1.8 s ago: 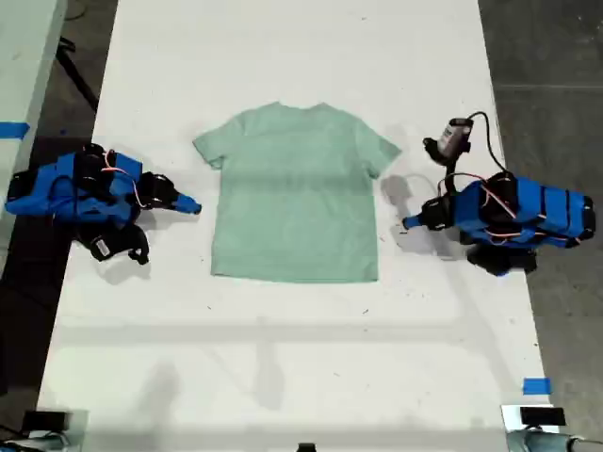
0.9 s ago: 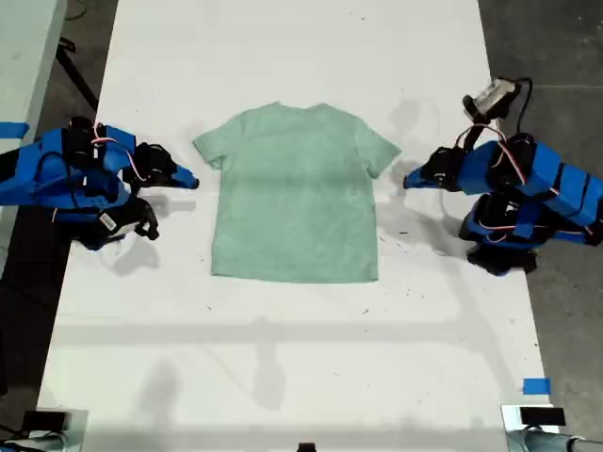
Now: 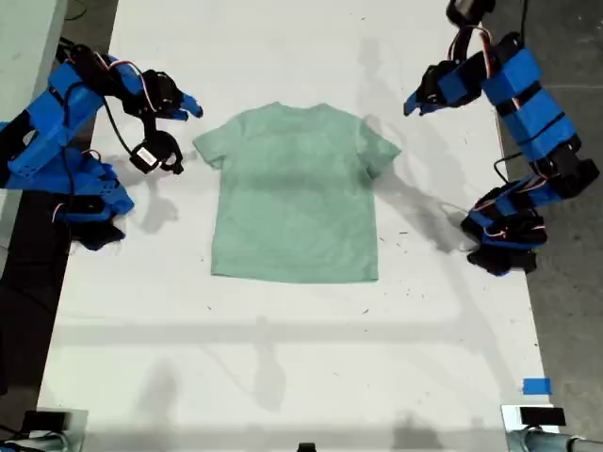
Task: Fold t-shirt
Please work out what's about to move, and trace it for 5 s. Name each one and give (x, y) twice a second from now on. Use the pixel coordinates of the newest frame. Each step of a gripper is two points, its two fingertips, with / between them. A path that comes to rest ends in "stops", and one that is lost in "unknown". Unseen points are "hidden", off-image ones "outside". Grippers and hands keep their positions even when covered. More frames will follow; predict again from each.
robot's left gripper: (191, 118)/(198, 116) (190, 118)/(207, 115) (193, 119)/(209, 115) (195, 118)/(211, 115) (195, 120)/(211, 116) (195, 120)/(212, 117) (195, 123)/(211, 119) (200, 124)/(216, 120) (208, 133)/(224, 130) (211, 137)/(227, 135) (211, 136)/(212, 136)
robot's right gripper: (421, 110)/(413, 109) (418, 126)/(394, 127) (413, 148)/(391, 150) (405, 145)/(404, 145) (410, 141)/(409, 141) (369, 124)/(368, 124) (324, 150)/(323, 150) (326, 148)/(308, 147) (335, 147)/(322, 147) (338, 147)/(327, 147) (345, 145)/(335, 145)

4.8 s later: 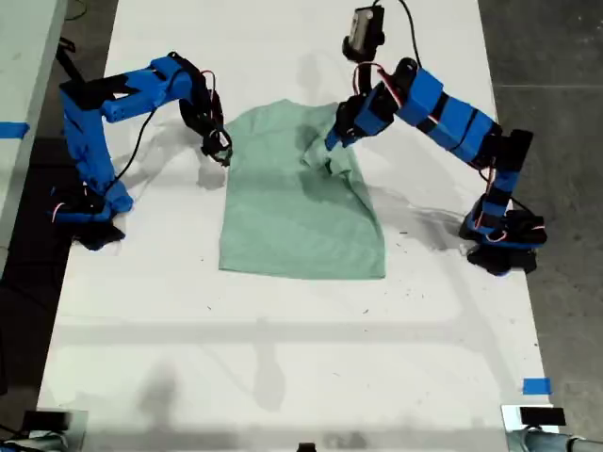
green t-shirt: (298, 192) (280, 183) (271, 179) (274, 182) (277, 185) (277, 185) (277, 185) (277, 185) (280, 184) stops
robot's left gripper: (212, 138)/(216, 137) (200, 107)/(201, 107) (248, 115)/(249, 115) (277, 112)/(278, 112) (263, 109)/(282, 109) (231, 141)/(249, 144) (228, 160)/(245, 163) (227, 163)/(244, 166) (225, 164)/(242, 168) (221, 165)/(237, 168) (218, 165)/(234, 168)
robot's right gripper: (342, 143)/(332, 144) (351, 149)/(341, 149) (364, 153)/(354, 153) (378, 161)/(369, 161) (381, 166)/(371, 166) (376, 183)/(355, 186) (373, 212)/(353, 218) (367, 221)/(349, 226) (360, 222)/(358, 223) (364, 216)/(363, 216) (333, 218)/(332, 218)

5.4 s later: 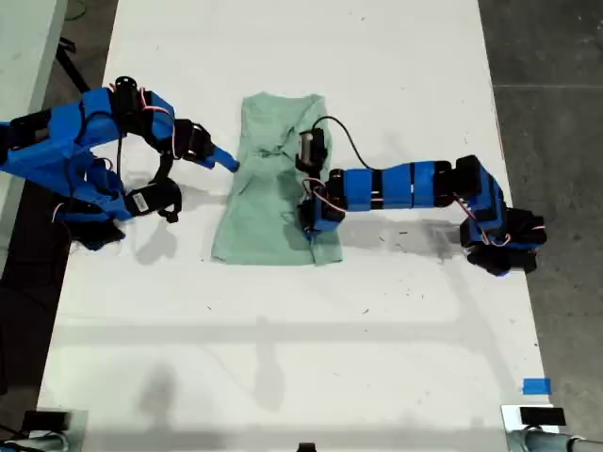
robot's left gripper: (217, 166)/(233, 170) (212, 170)/(228, 172) (211, 202)/(227, 204) (213, 210)/(230, 213) (215, 214)/(216, 214) (200, 206)/(201, 206) (236, 207)/(236, 208) (262, 223)/(264, 223) (242, 210)/(265, 216) (213, 209)/(235, 215) (232, 242)/(252, 249)
robot's right gripper: (311, 235)/(310, 235) (315, 214)/(293, 217) (333, 192)/(314, 193) (342, 188)/(326, 189) (348, 190)/(333, 192) (352, 191)/(337, 193) (361, 189)/(346, 190) (362, 191)/(348, 192) (365, 191)/(350, 192) (363, 199)/(350, 200) (342, 235)/(319, 239)

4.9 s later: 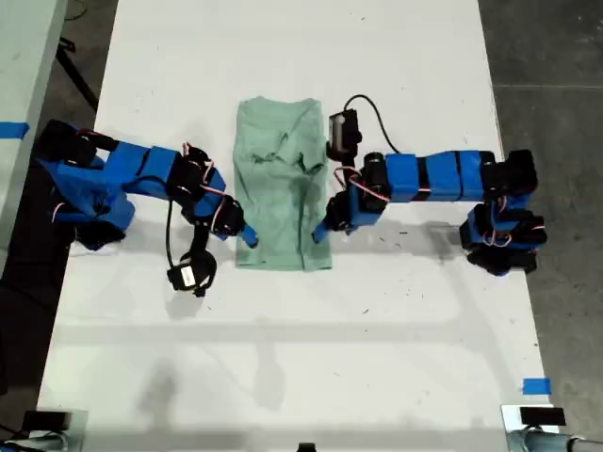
green t-shirt: (282, 185) (282, 185) (281, 184) (282, 193) (283, 205) (283, 191) (285, 177) (285, 172) (285, 167) stops
robot's left gripper: (229, 239)/(250, 246) (234, 249)/(255, 256) (241, 254)/(251, 257) (238, 260)/(239, 261) (232, 285)/(233, 286) (251, 230)/(252, 230) (253, 155)/(254, 155) (254, 141)/(255, 141) (242, 110)/(263, 112) (197, 115)/(204, 115) (190, 178)/(190, 178)
robot's right gripper: (346, 231)/(323, 236) (336, 245)/(314, 250) (323, 257)/(313, 258) (328, 264)/(326, 265) (325, 282)/(323, 282) (300, 229)/(298, 229) (303, 170)/(301, 170) (303, 146)/(301, 146) (333, 122)/(313, 119) (385, 116)/(371, 114) (418, 195)/(418, 195)

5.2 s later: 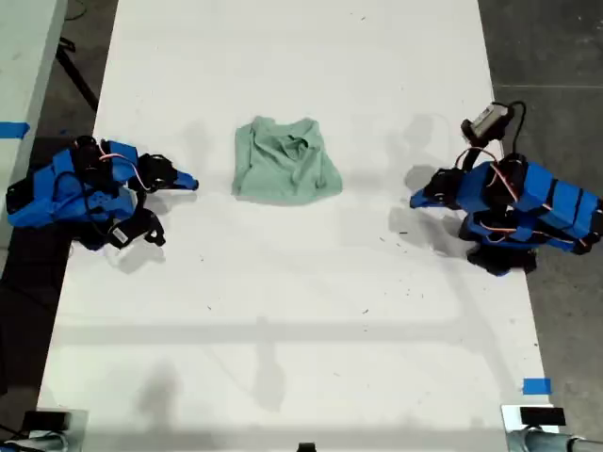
robot's left gripper: (195, 187)/(195, 187) (194, 189)/(194, 189) (194, 189)/(194, 189) (194, 189)/(194, 189) (194, 189)/(194, 189) (194, 189)/(194, 189) (194, 189)/(194, 189) (195, 189)/(197, 188) (194, 199)/(197, 199) stops
robot's right gripper: (415, 203)/(414, 203) (369, 174)/(369, 174) (315, 166)/(315, 166) (303, 170)/(303, 170) (304, 163)/(304, 163) (303, 147)/(303, 147) (300, 115)/(300, 115) (325, 121)/(325, 121) (364, 174)/(364, 174) (407, 223)/(407, 223) (407, 222)/(406, 222)

